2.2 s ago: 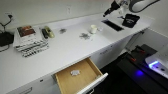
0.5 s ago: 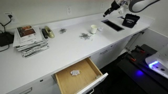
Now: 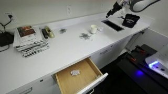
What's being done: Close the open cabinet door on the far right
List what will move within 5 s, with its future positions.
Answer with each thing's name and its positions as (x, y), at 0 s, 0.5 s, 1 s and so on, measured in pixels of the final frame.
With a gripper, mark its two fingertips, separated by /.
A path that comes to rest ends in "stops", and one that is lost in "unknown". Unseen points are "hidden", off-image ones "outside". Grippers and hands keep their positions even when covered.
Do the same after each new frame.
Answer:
gripper: (111, 14)/(107, 17) (125, 18)/(119, 20) (140, 23)/(132, 24) (144, 22)/(135, 23) (153, 26)/(144, 26) (157, 28)/(150, 25) (157, 29)/(151, 26) (156, 29)/(150, 27) (159, 30)/(154, 27) (164, 30)/(158, 28) (164, 31)/(158, 29)

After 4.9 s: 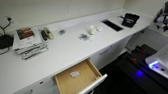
white cabinet door: (149, 44) (149, 44) (149, 44) (149, 44) (149, 44) (146, 45) (142, 45) (136, 44) (133, 44) (132, 44) (132, 43)
gripper: (164, 31)/(158, 29) (162, 31)/(160, 29) (159, 31)/(159, 31) (159, 31)/(159, 31) (159, 32)/(159, 32) (157, 34)/(157, 34) (151, 34)/(151, 34) (145, 34)/(145, 33) (146, 33)/(146, 33) (151, 29)/(151, 29) (157, 26)/(157, 26)

